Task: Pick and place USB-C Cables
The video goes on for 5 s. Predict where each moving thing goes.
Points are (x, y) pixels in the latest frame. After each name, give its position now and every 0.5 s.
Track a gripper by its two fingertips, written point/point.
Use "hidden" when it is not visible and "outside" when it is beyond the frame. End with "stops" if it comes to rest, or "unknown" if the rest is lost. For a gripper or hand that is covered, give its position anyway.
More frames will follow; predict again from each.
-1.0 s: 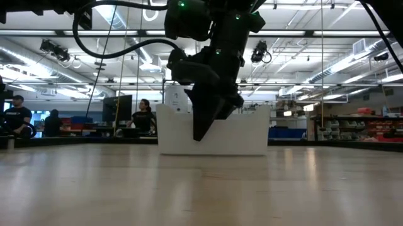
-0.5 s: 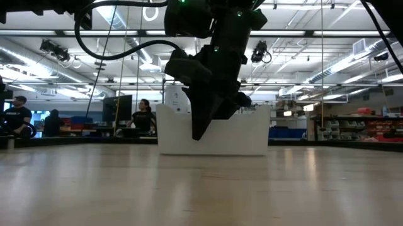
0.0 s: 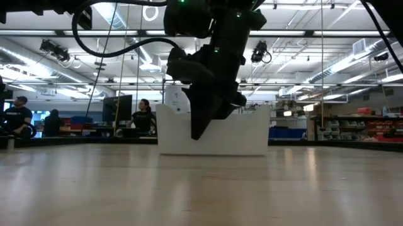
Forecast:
robot's left gripper: outside outside outside outside outside (88, 2)/(87, 1) (96, 21)/(95, 20) (96, 24)/(96, 23) (97, 25)/(96, 25) (96, 27)/(95, 26) (99, 40)/(99, 39)
robot's right gripper: (196, 137)/(204, 138) (180, 100)/(185, 103) (199, 49)/(199, 54) (238, 33)/(236, 40) (284, 28)/(280, 37) (302, 49)/(297, 58) (309, 62)/(303, 70) (313, 49)/(305, 56) (326, 47)/(317, 55) stops

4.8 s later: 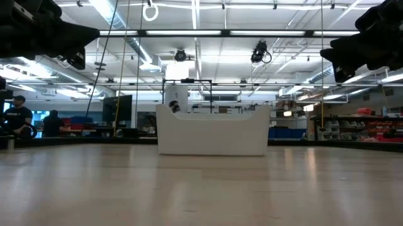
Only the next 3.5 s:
robot's left gripper: (99, 35)/(99, 34) (99, 41)/(99, 41) (99, 51)/(98, 49) stops
robot's right gripper: (328, 47)/(319, 55) (325, 55)/(321, 58) (319, 63)/(319, 63) (326, 58)/(325, 59) (320, 58)/(320, 59) stops

